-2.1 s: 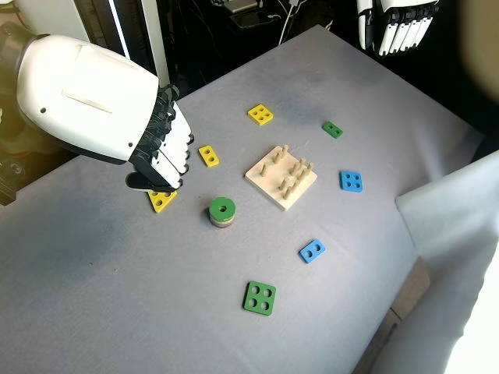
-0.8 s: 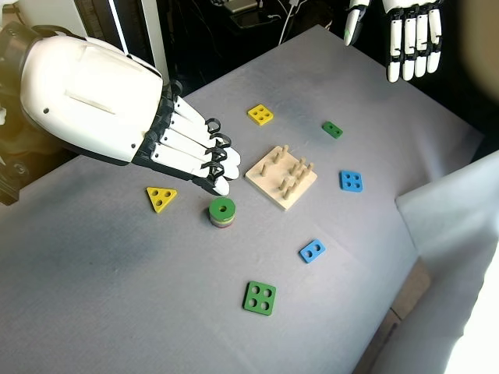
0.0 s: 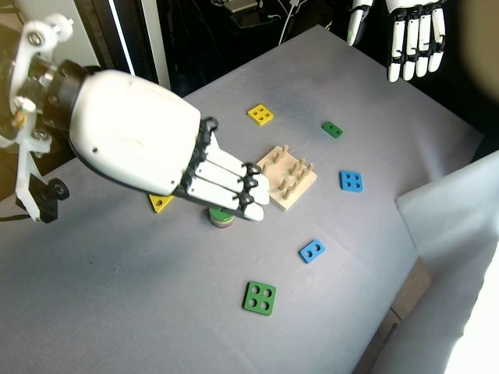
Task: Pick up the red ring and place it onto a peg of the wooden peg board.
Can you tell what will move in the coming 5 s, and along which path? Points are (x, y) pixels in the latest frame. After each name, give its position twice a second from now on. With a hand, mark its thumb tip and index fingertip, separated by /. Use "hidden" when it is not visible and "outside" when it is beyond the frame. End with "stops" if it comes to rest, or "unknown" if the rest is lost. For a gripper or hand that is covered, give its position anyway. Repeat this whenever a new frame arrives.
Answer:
left robot hand: (199, 142)/(264, 184) (218, 185)/(271, 217) (233, 197)/(286, 222) (230, 207)/(282, 229) (229, 204)/(280, 226) (225, 204)/(269, 224) (222, 205)/(258, 223) (219, 205)/(248, 221) (219, 206)/(242, 217) (223, 198)/(247, 208) (241, 165)/(267, 176)

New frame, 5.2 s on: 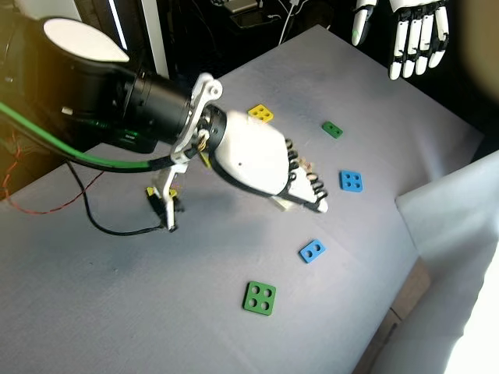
stack of coloured rings: hidden (249, 156) (264, 151) (267, 157) (268, 163) (270, 157) (267, 158) (264, 162) (262, 165) (261, 167) (265, 170)
left robot hand: (248, 153)/(274, 164) (245, 145)/(268, 152) (258, 139)/(280, 146) (261, 144)/(283, 152) (262, 150)/(284, 158) (263, 146)/(284, 154) (260, 147)/(283, 155) (258, 150)/(280, 158) (255, 153)/(277, 161) (254, 154)/(278, 162) (257, 151)/(287, 159)

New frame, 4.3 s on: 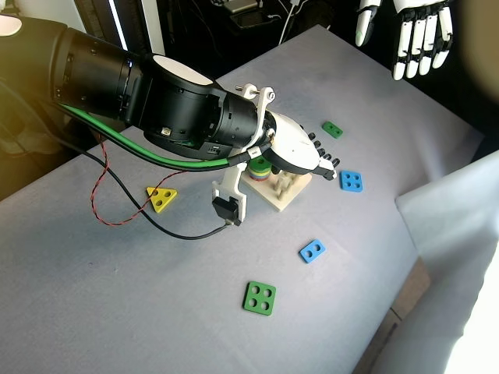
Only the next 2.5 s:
left robot hand: (253, 155)/(275, 164) (256, 152)/(285, 160) (260, 144)/(298, 154) (261, 134)/(305, 147) (231, 133)/(269, 152) (201, 133)/(233, 156)
right robot hand: (359, 45)/(398, 79) (359, 45)/(398, 79) (359, 45)/(398, 79) (360, 45)/(397, 77) (366, 46)/(392, 71) (372, 46)/(388, 64)

